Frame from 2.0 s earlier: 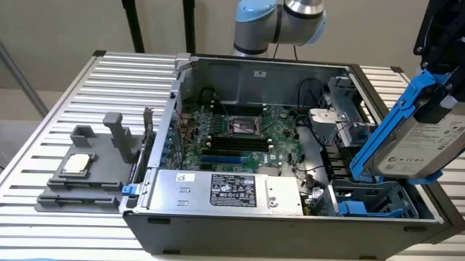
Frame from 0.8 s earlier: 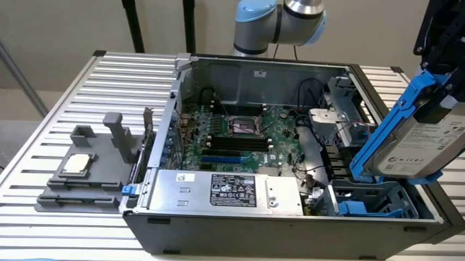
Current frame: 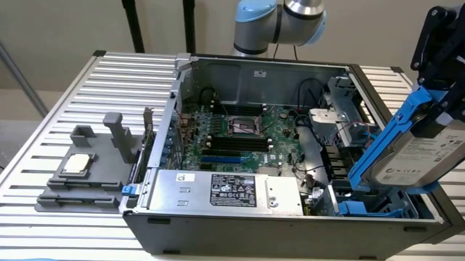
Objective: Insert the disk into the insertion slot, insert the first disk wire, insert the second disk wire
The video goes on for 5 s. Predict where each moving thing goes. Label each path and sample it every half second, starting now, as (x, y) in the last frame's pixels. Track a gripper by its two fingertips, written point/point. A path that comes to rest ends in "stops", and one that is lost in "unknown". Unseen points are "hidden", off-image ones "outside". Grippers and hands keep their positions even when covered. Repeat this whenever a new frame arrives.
hard disk in blue caddy: (416, 144) (410, 147) (405, 150) (401, 152) (401, 155) (401, 157) (400, 158) (399, 160) stops
gripper: (410, 116)/(422, 132) (403, 121)/(414, 137) (396, 123)/(405, 138) (391, 127)/(400, 143) (391, 129)/(400, 145) (392, 134)/(401, 150) (391, 135)/(400, 152) (391, 136)/(400, 152) (390, 137)/(399, 154) stops

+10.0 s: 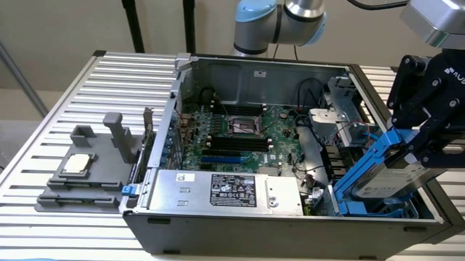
hard disk in blue caddy: (395, 166) (395, 167) (393, 167) (393, 168) (392, 168) (383, 177) (374, 187) (365, 196) (361, 199) stops
gripper: (385, 146)/(394, 163) (384, 147)/(393, 164) (383, 148)/(392, 165) (382, 149)/(390, 166) (381, 150)/(389, 166) (379, 147)/(390, 169) stops

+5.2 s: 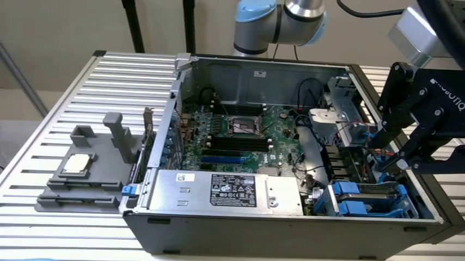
gripper: (376, 146)/(387, 167) (376, 146)/(387, 167) (376, 146)/(387, 167) (376, 146)/(387, 167) (383, 146)/(394, 167) (397, 148)/(410, 169) (408, 153)/(421, 174) (408, 157)/(420, 177) (403, 160)/(415, 180) (399, 163)/(411, 183) (395, 165)/(406, 185)

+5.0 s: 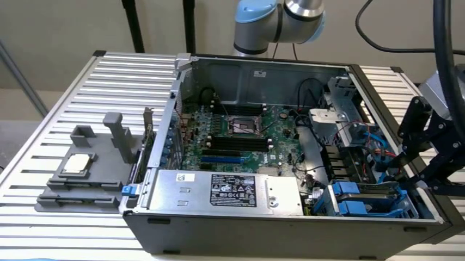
gripper: (395, 165)/(406, 185) (388, 163)/(399, 182) (383, 157)/(394, 178) (375, 153)/(391, 182) (369, 154)/(384, 184) (372, 161)/(388, 192) (377, 169)/(394, 202) (387, 169)/(404, 202) stops

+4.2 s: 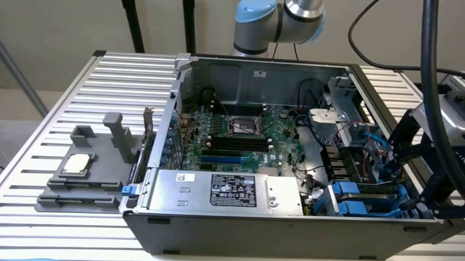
gripper: (387, 172)/(405, 205) (386, 173)/(405, 205) (386, 170)/(404, 202) (385, 168)/(404, 200) (385, 168)/(404, 200) (385, 169)/(405, 200) (387, 173)/(403, 197) (387, 175)/(403, 196) (387, 174)/(403, 195) (389, 178)/(398, 190) (391, 180)/(396, 186)

